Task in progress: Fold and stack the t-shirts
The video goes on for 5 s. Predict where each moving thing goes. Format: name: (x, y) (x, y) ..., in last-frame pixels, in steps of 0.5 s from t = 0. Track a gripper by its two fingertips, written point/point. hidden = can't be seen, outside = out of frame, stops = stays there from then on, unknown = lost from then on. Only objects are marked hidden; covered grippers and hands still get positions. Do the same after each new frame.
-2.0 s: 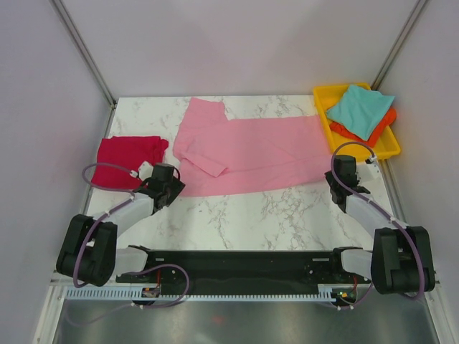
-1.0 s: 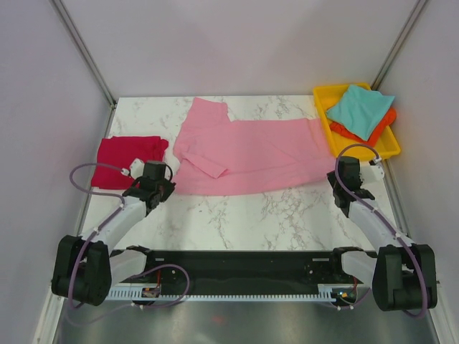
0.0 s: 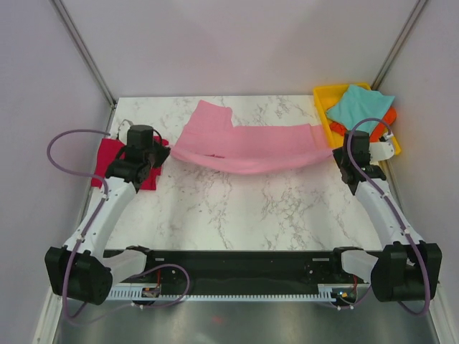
pink t-shirt: (242, 143) (246, 163) (245, 169) stops
robot's left gripper: (168, 150)/(168, 150) (165, 195)/(165, 195) (155, 211)/(168, 194) (173, 160)/(189, 147) (189, 114)/(205, 103) (189, 110)/(204, 102) (190, 116)/(201, 110) (193, 118)/(201, 114) (193, 119)/(193, 119) (186, 120)/(186, 120) (186, 120)/(186, 120)
robot's right gripper: (340, 152)/(340, 152) (337, 189)/(337, 189) (338, 186)/(345, 203) (321, 143)/(331, 151) (309, 127)/(320, 131) (306, 135)/(319, 139) (304, 135)/(315, 139) (302, 136)/(314, 140) (303, 136)/(314, 141) (304, 133)/(318, 138) (306, 127)/(319, 133)

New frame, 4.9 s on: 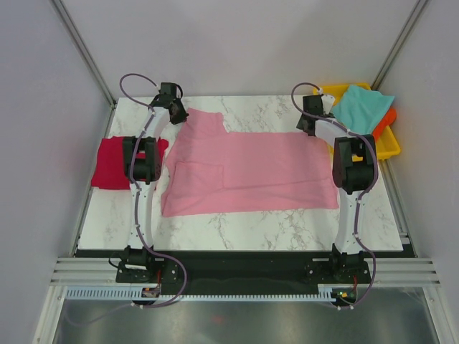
pink t-shirt: (243, 168) (243, 168) (243, 168) (244, 168) (245, 170) (249, 176) (249, 181) (250, 184) stops
robot's left gripper: (186, 120)/(186, 120) (187, 120)/(187, 120) (188, 116)/(188, 116) (190, 110)/(190, 110) (188, 113)/(188, 113) (188, 129)/(188, 129) (183, 141)/(183, 141) (178, 153)/(178, 153) (180, 174)/(181, 173) (170, 177)/(185, 169) (185, 175)/(196, 167)
robot's right gripper: (306, 127)/(319, 133) (310, 132)/(313, 133) (316, 134)/(316, 134) (319, 132)/(319, 132) (323, 134)/(323, 134) (328, 144)/(328, 144) (332, 152)/(332, 152) (333, 154)/(333, 154) (335, 163)/(340, 167) (326, 164)/(337, 171) (318, 163)/(325, 168)

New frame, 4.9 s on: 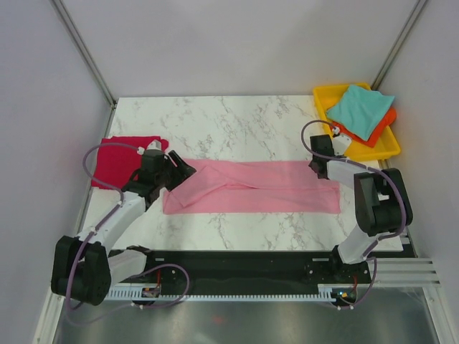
robot's left gripper: (183, 178)/(195, 170) (186, 172)/(196, 163) (185, 168)/(194, 159) (184, 172)/(190, 165) (182, 174)/(187, 167) (182, 174)/(186, 168) stops
robot's right gripper: (319, 165)/(326, 170) (316, 153)/(323, 158) (262, 142)/(274, 143) (211, 162)/(220, 158) (203, 170)/(210, 165) (203, 170)/(210, 165) (209, 169)/(209, 169) (220, 189)/(220, 189) (230, 205)/(234, 202) (223, 199)/(231, 194) (228, 206)/(229, 206)

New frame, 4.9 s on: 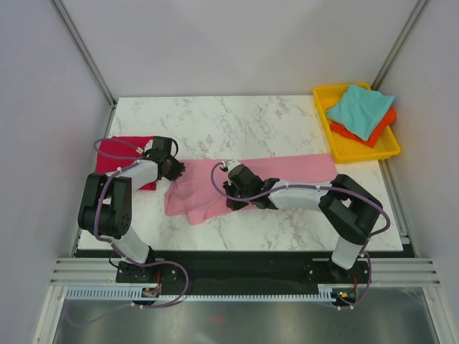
robot's right gripper: (228, 205)/(228, 205) (230, 209)/(238, 205) (231, 207)/(233, 205) (233, 209)/(235, 208) (234, 213)/(241, 209) (210, 203)/(216, 200) (212, 211)/(216, 209) (213, 219)/(219, 214) (217, 220)/(222, 216) (219, 223)/(222, 220) (222, 227)/(228, 222)

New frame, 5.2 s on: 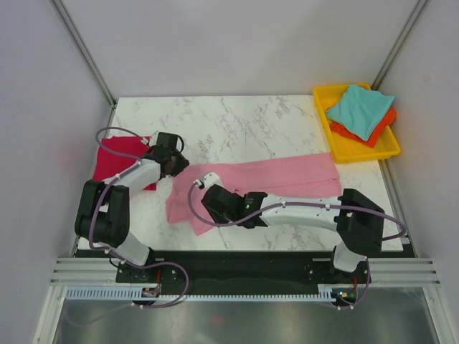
pink t-shirt: (248, 188) (248, 188) (248, 188) (252, 183) (251, 170) (242, 164) (232, 164) (224, 180) (227, 173) stops
robot's left gripper: (182, 168)/(187, 164) (174, 195)/(185, 185) (176, 214)/(185, 205) (183, 192)/(190, 185) (190, 157)/(195, 152) (175, 151)/(178, 147) (179, 134)/(182, 130) (198, 120)/(201, 116) (212, 113)/(218, 106) (195, 102)/(207, 91) (192, 104)/(204, 95)
robot's right gripper: (214, 216)/(220, 211) (245, 194)/(253, 191) (252, 184)/(259, 183) (267, 184)/(273, 184) (285, 179)/(291, 181) (294, 185)/(300, 187) (257, 202)/(262, 203) (219, 204)/(230, 203) (239, 155)/(251, 158) (246, 128)/(256, 131) (250, 125)/(250, 125)

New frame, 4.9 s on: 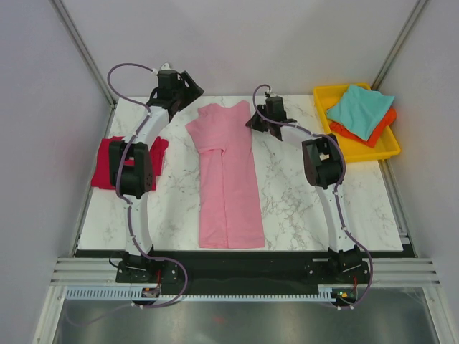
pink t-shirt: (227, 173) (229, 172) (229, 172) (229, 172) (229, 172) (229, 172) (228, 162) (227, 154) (227, 149) stops
robot's left gripper: (191, 101)/(203, 91) (195, 140)/(210, 129) (188, 192)/(205, 184) (193, 226)/(204, 223) (195, 233)/(205, 229) (202, 235)/(202, 235) (206, 216)/(206, 216) (199, 183)/(199, 183) (206, 160)/(206, 160) (205, 153)/(205, 153) (196, 160)/(207, 144)
robot's right gripper: (249, 125)/(249, 125) (254, 122)/(265, 126) (253, 182)/(267, 184) (260, 229)/(270, 228) (261, 236)/(261, 236) (260, 233)/(260, 233) (253, 213)/(253, 213) (255, 174)/(255, 174) (253, 159)/(253, 159) (252, 148)/(252, 148) (253, 144)/(271, 147)

